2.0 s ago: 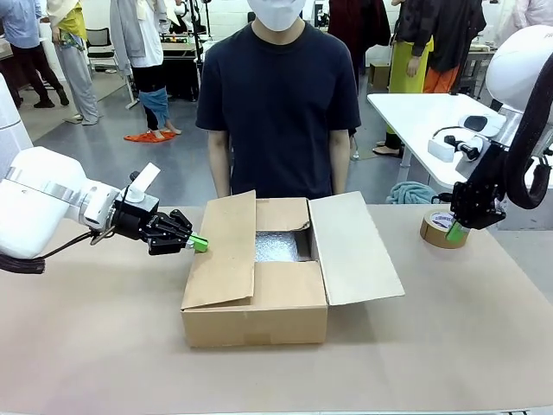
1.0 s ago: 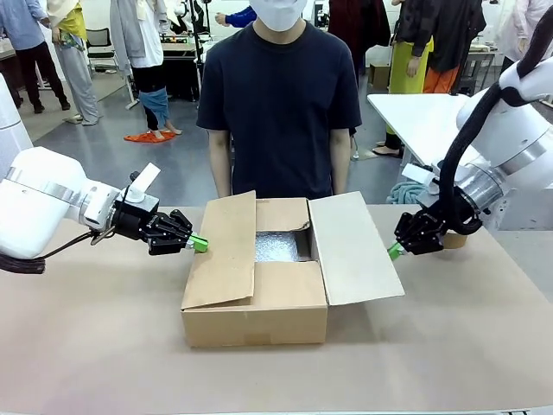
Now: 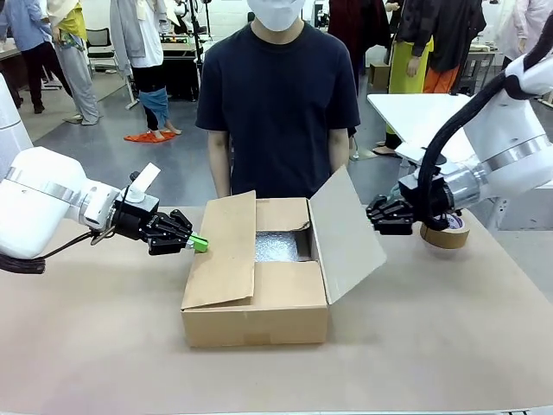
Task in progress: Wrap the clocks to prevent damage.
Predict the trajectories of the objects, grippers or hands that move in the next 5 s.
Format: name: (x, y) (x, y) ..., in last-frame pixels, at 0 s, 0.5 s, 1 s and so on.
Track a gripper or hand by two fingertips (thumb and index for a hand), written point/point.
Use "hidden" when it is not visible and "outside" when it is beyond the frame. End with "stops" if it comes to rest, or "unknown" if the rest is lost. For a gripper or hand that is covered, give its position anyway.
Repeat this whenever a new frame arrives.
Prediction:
roll of brown packing tape: (444, 229) (444, 229) (444, 229) (444, 229) (379, 194) (296, 163) (267, 172) (251, 206) (254, 214) (255, 213) (254, 200)
hand on the left: outside outside outside outside (283, 156)/(286, 152) (280, 142)/(286, 138) (259, 153)/(264, 152) (246, 189)/(251, 196) (246, 209)/(250, 218) (246, 233)/(246, 245) (248, 279)/(246, 296)
hand on the right: outside outside outside (433, 220)/(447, 223) (369, 179)/(380, 189) (294, 143)/(302, 155) (268, 148)/(274, 161) (248, 176)/(259, 193) (247, 184)/(261, 201) (250, 185)/(264, 201) (253, 176)/(265, 193)
robot's right gripper: (350, 230)/(350, 231) (316, 244)/(316, 245) (308, 245)/(308, 245) stops

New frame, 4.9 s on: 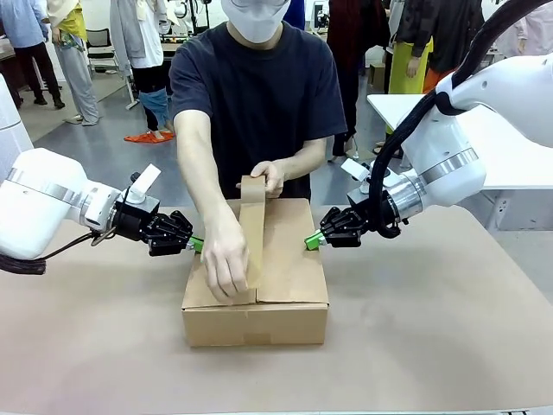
roll of brown packing tape: (253, 199) (257, 202) (256, 204) (255, 204) (254, 199) (254, 189) (257, 194) (260, 198) (275, 203) (337, 211) (400, 219)
hand on the left: (247, 273)/(245, 290) (251, 303)/(250, 321) (252, 314)/(245, 339) (267, 304)/(253, 335) (283, 292)/(263, 326) (284, 284)/(264, 321) (280, 253)/(269, 283) (276, 221)/(275, 245) (273, 196)/(279, 214) outside outside
hand on the right: (252, 175)/(264, 190) (258, 183)/(270, 203) (258, 185)/(270, 207) (254, 185)/(266, 204) (250, 179)/(263, 195) (250, 170)/(262, 185) (253, 176)/(264, 190) (255, 183)/(265, 194) (257, 188)/(266, 198) outside outside

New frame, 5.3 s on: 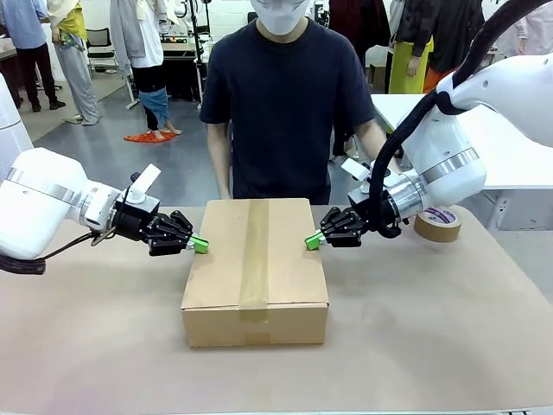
brown cardboard box: (256, 271) (256, 271) (256, 271) (256, 271) (256, 271) (256, 271) (257, 268) (272, 238) (334, 169) (383, 137) (422, 126)
hand on the left: outside outside outside outside outside outside (206, 201)/(199, 229) (224, 176)/(215, 201) (278, 136)/(279, 152) (344, 122)/(357, 131) (401, 121)/(421, 127)
hand on the right: outside outside outside outside outside outside (304, 193)/(317, 227) (308, 174)/(322, 197) (341, 131)/(353, 146) (367, 109)/(376, 119) (385, 103)/(393, 110)
robot's left gripper: (208, 248)/(208, 248) (208, 248)/(208, 248) (208, 248)/(208, 248) (174, 211)/(174, 211) (122, 179)/(122, 179) (122, 181)/(122, 181) (122, 181)/(122, 181) (116, 183)/(125, 176) (106, 179)/(122, 166) (97, 181)/(124, 163) (94, 181)/(122, 161)
robot's right gripper: (306, 244)/(306, 244) (306, 244)/(306, 244) (306, 244)/(306, 244) (331, 203)/(331, 203) (383, 176)/(383, 176) (385, 176)/(385, 176) (383, 175)/(383, 176) (384, 170)/(385, 179) (387, 167)/(390, 182) stops

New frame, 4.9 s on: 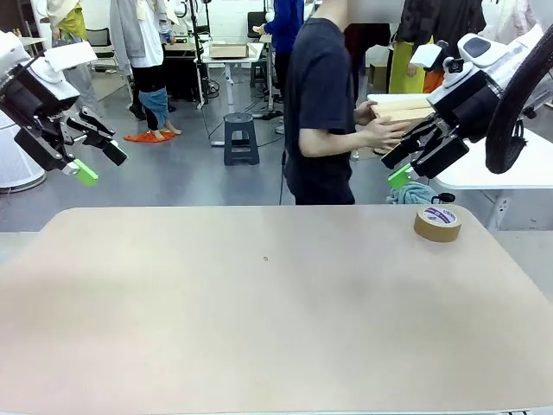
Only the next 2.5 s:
brown cardboard box: (410, 126) (473, 126) (491, 136) stops
hand on the left: (391, 118)/(410, 125) (444, 131)/(466, 134) (467, 126)/(486, 135) (464, 130)/(483, 139) (462, 133)/(480, 144) (460, 136)/(477, 147)
hand on the right: (377, 103)/(384, 110) (419, 104)/(429, 111) (442, 108)/(449, 115) (438, 112)/(446, 119) (434, 115)/(442, 123) (431, 118)/(439, 126)
robot's left gripper: (95, 181)/(123, 161) (95, 180)/(123, 160) (85, 141)/(104, 127) (48, 157)/(66, 142) (38, 164)/(55, 148) (38, 164)/(55, 148)
robot's right gripper: (386, 165)/(391, 183) (389, 145)/(388, 159) (436, 123)/(423, 126) (471, 144)/(454, 149) (490, 134)/(469, 139) (490, 131)/(470, 136)

